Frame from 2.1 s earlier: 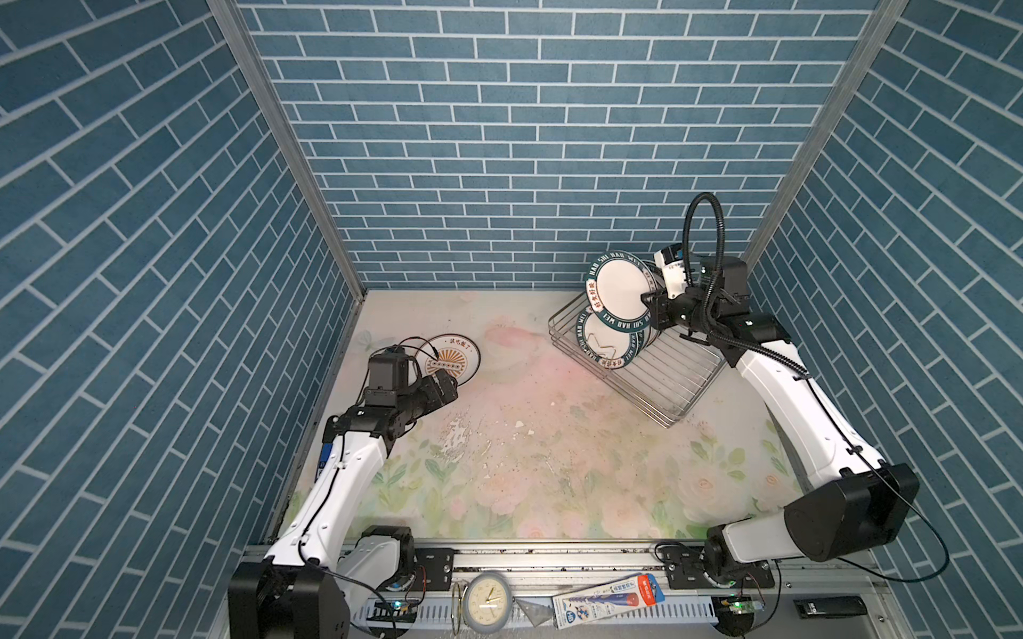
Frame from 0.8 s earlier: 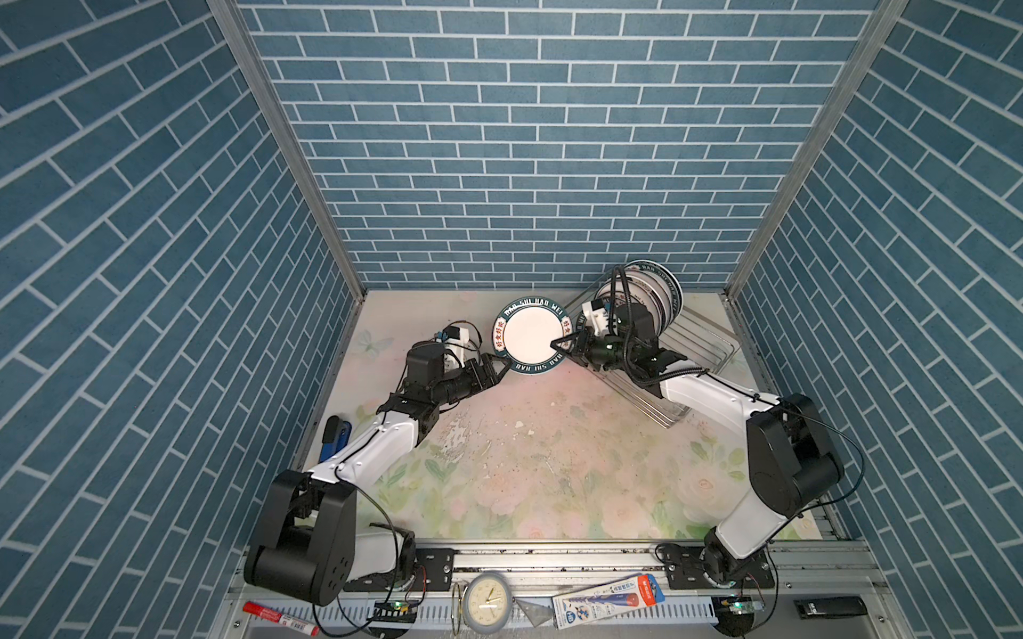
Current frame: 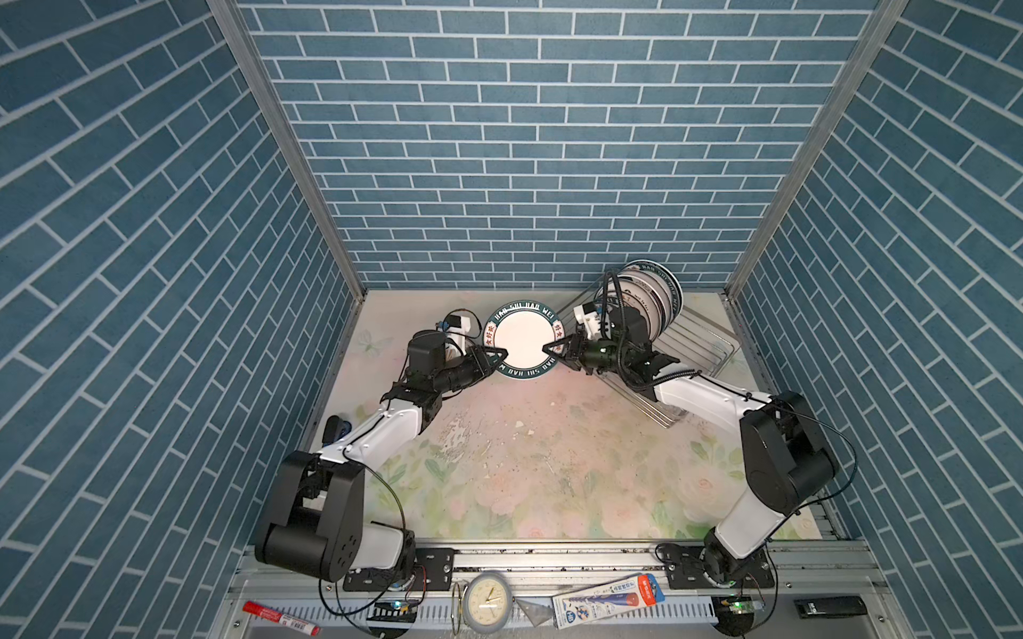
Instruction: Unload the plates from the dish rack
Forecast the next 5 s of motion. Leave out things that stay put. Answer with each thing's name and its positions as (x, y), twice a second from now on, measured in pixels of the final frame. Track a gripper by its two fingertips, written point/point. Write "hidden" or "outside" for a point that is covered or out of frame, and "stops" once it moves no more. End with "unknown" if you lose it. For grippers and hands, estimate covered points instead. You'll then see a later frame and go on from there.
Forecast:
white plate with green lettered rim: (524, 340) (525, 343) (513, 345) (465, 344) (451, 347) (449, 352) (448, 356) stops
left gripper: (508, 351)/(505, 359) (508, 352)/(505, 360) (496, 354)/(493, 362) (450, 356)/(447, 364) (437, 359)/(433, 366) (435, 363)/(432, 370) (433, 366)/(430, 372) (436, 371)/(430, 377) (432, 370)/(426, 381) (427, 367)/(423, 382) (426, 361)/(426, 379)
right gripper: (542, 348)/(548, 355) (539, 353)/(550, 361) (538, 357)/(553, 367) (544, 362)/(557, 372) (559, 361)/(571, 376) (579, 359)/(590, 379) (596, 358)/(606, 382) (594, 359)/(603, 383) (591, 359)/(601, 383) (592, 360)/(602, 383) (598, 354)/(607, 376)

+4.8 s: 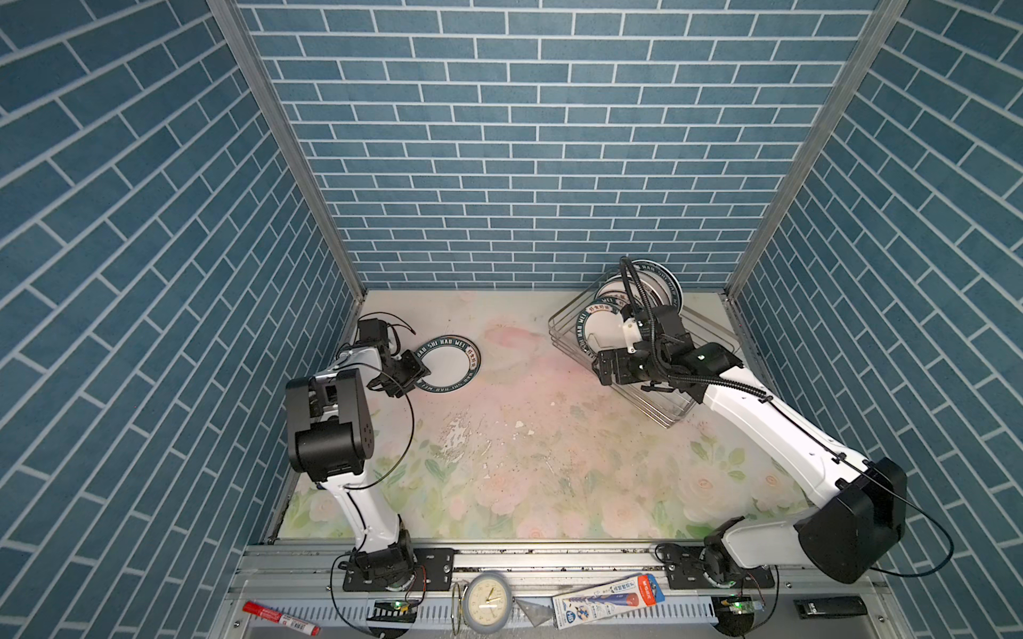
white plate with green lettered rim: (607, 335) (607, 335) (607, 335) (607, 335) (607, 335) (607, 335) (606, 335) (604, 333) (612, 316) (617, 307) (606, 327)
left gripper: (425, 364)/(422, 382) (427, 355)/(433, 374) (425, 355)/(433, 375) (424, 355)/(433, 377) (421, 359)/(433, 383) (431, 365)/(442, 388) (434, 362)/(447, 384) (436, 360)/(449, 382) (435, 361)/(447, 384) (442, 361)/(453, 384) (484, 354)/(489, 378)
right gripper: (593, 361)/(603, 383) (609, 340)/(617, 363) (606, 335)/(614, 358) (603, 330)/(611, 354) (602, 327)/(610, 351) (605, 327)/(613, 349) (610, 329)/(619, 344) (615, 326)/(622, 341) (626, 312)/(632, 323) (633, 307)/(640, 315) (623, 333)/(629, 340)

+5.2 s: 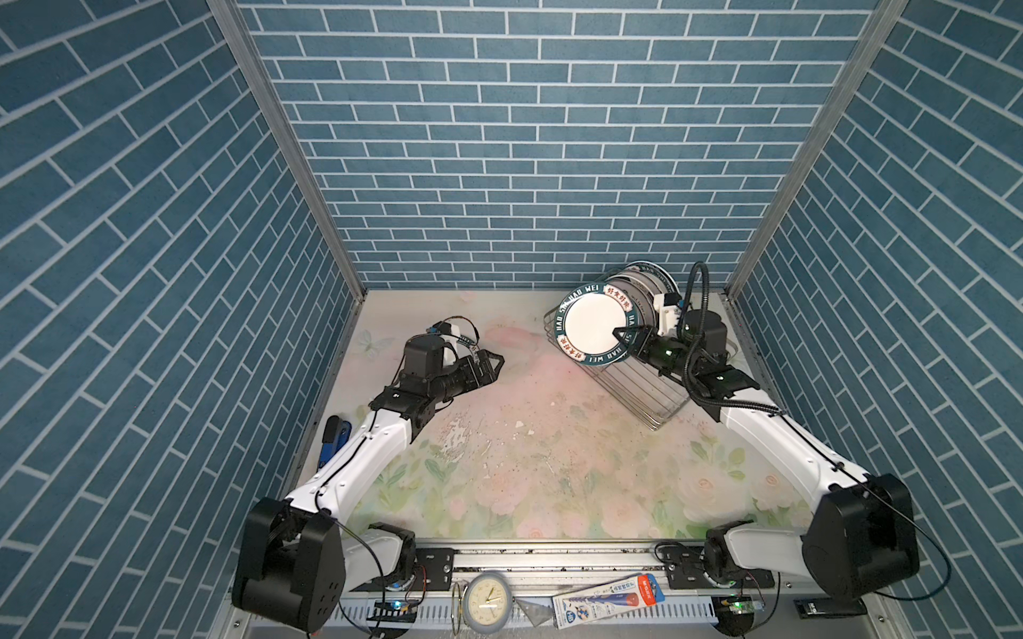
white plate with green lettered rim: (598, 324) (563, 342) (551, 345) (542, 346) (542, 348) (524, 345) (488, 340) (458, 359) (450, 358) stops
left gripper: (499, 353)/(500, 374) (519, 350)/(518, 371) (527, 351)/(524, 367) (525, 354)/(522, 363) (524, 354)/(521, 362) (505, 352)/(502, 360) (470, 350)/(467, 358) (443, 367)/(440, 375) (435, 366)/(432, 374) stops
right gripper: (612, 331)/(619, 339) (580, 347)/(587, 353) (569, 350)/(575, 356) (560, 351)/(566, 358) (554, 353)/(565, 362) (556, 351)/(571, 366) (566, 348)/(579, 366) (593, 348)/(603, 371) stops

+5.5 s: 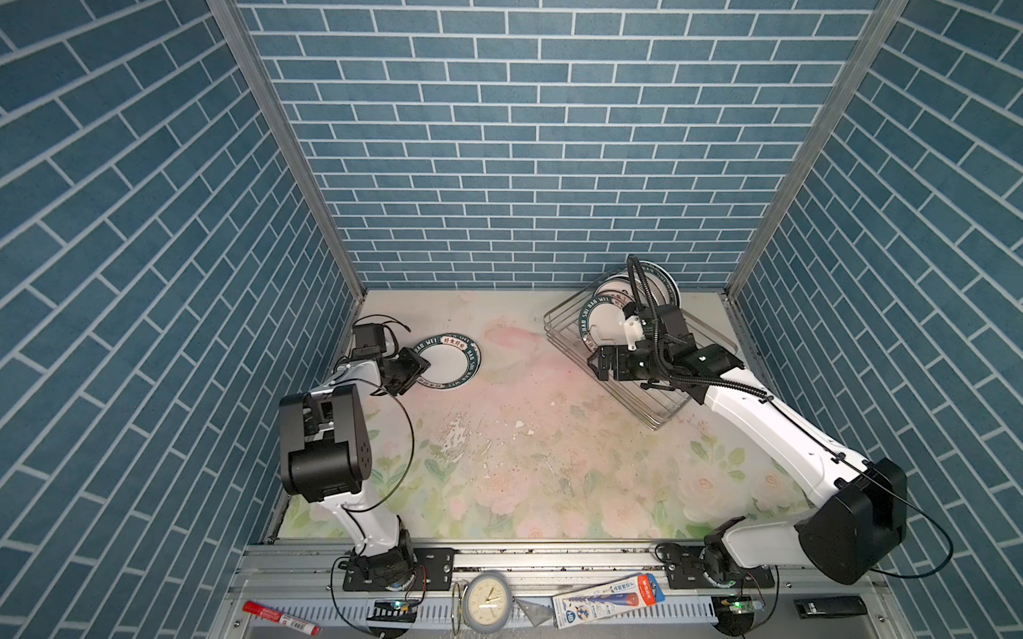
left gripper: (430, 363)/(425, 374) (425, 351)/(433, 369) (425, 341)/(436, 362) (434, 353)/(447, 376) (434, 360)/(447, 384) stops
right gripper: (588, 358)/(599, 380) (588, 358)/(599, 380) (584, 347)/(594, 371) (603, 327)/(611, 352) (610, 321)/(618, 346) (614, 324)/(622, 345) (619, 324)/(625, 340) (619, 323)/(625, 338) stops

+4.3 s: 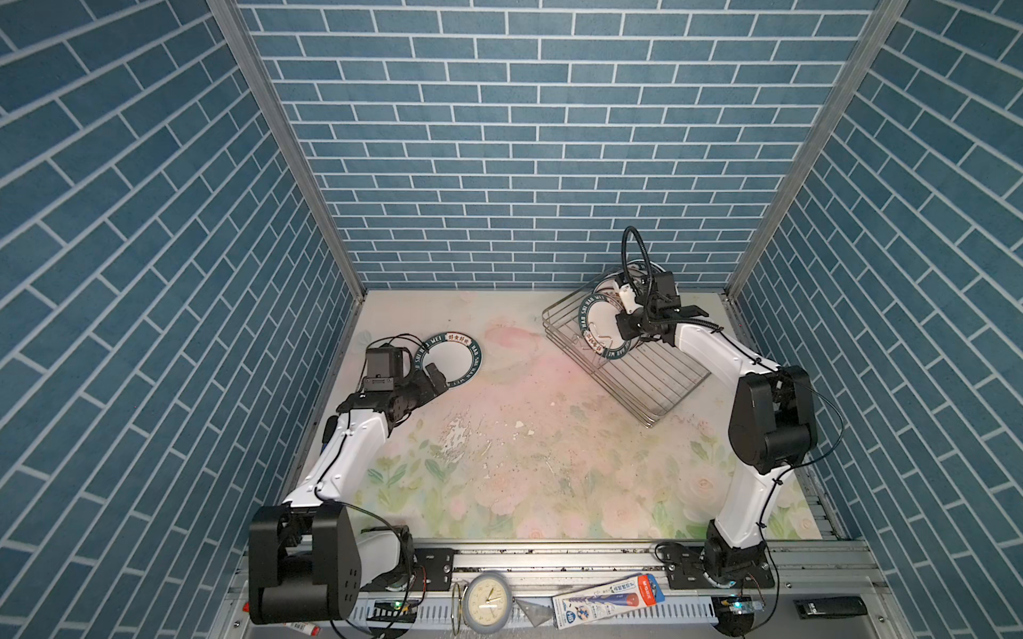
white plate with green lettered rim: (607, 324) (609, 323) (616, 311) (624, 292) (605, 320) (576, 338) (551, 351) (537, 356) (524, 362) (515, 364) (514, 361)
left gripper: (435, 363)/(448, 387) (438, 366)/(451, 390) (435, 364)/(448, 388) (451, 363)/(461, 388) (463, 363)/(471, 388) (474, 364)/(480, 387) (481, 362)/(485, 383) (489, 362)/(489, 379) stops
right gripper: (617, 321)/(623, 337) (619, 321)/(625, 337) (628, 309)/(634, 325) (640, 289)/(645, 299) (624, 322)/(630, 330) (596, 340)/(602, 348) (570, 352)/(577, 358) (557, 357)/(563, 363) (544, 362)/(551, 368) (535, 363)/(542, 370) (532, 361)/(542, 369)

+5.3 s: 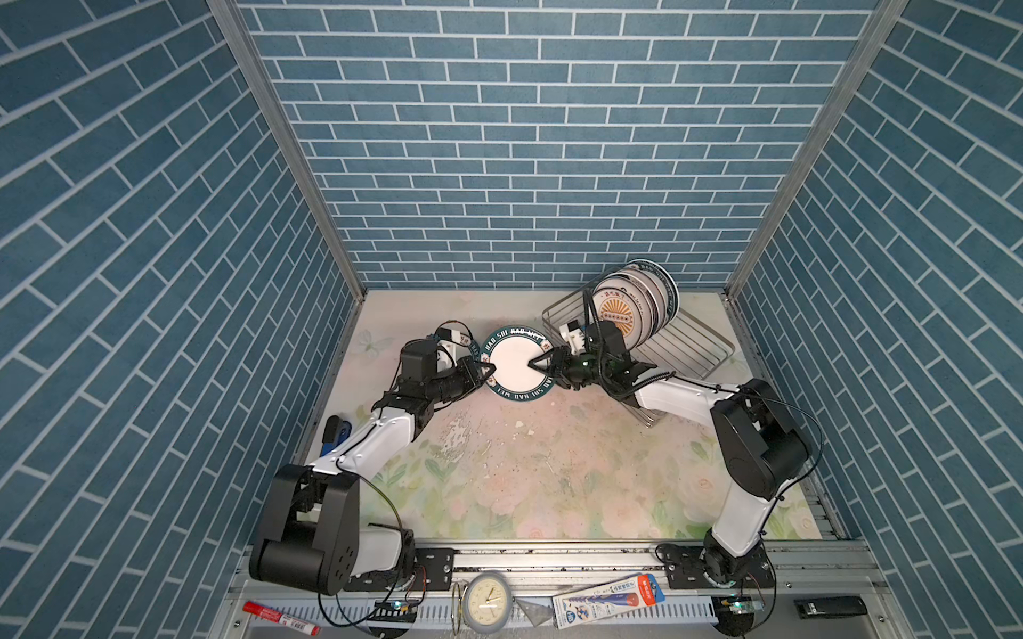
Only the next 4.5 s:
white plate with green lettered rim: (518, 364) (497, 363) (468, 353) (456, 358) stops
left gripper: (497, 366)/(492, 374) (475, 366)/(472, 374) (448, 358)/(444, 366) (435, 363)/(432, 371) (429, 365)/(426, 372) (426, 361)/(423, 368) (425, 363)/(421, 374) (424, 364)/(421, 379) (424, 358)/(427, 376) (425, 353)/(434, 373)
right gripper: (527, 363)/(545, 375) (531, 355)/(543, 367) (559, 340)/(569, 359) (585, 332)/(591, 358) (586, 340)/(593, 366) (584, 344)/(590, 369) (581, 346)/(589, 370) (584, 343)/(592, 368) (592, 335)/(600, 360) (601, 327)/(609, 353)

